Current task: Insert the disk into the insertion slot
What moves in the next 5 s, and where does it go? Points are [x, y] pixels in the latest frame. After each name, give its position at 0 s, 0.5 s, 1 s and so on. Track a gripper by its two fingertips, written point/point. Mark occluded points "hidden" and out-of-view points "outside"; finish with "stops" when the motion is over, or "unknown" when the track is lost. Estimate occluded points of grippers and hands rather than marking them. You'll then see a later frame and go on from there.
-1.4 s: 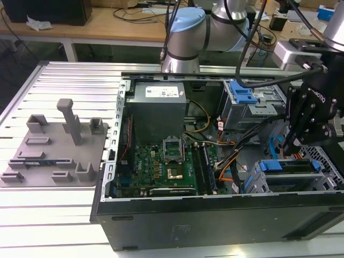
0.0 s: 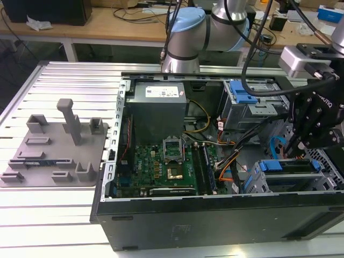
gripper: [292, 152]/[293, 154] [292, 153]/[294, 155] [294, 153]/[295, 156] [294, 154]/[295, 157] [294, 155]/[296, 157] [294, 156]/[296, 158] [294, 157]/[295, 159] [294, 158]/[295, 160] [293, 159]/[294, 162] [296, 148]/[302, 157] [302, 146]/[304, 149]

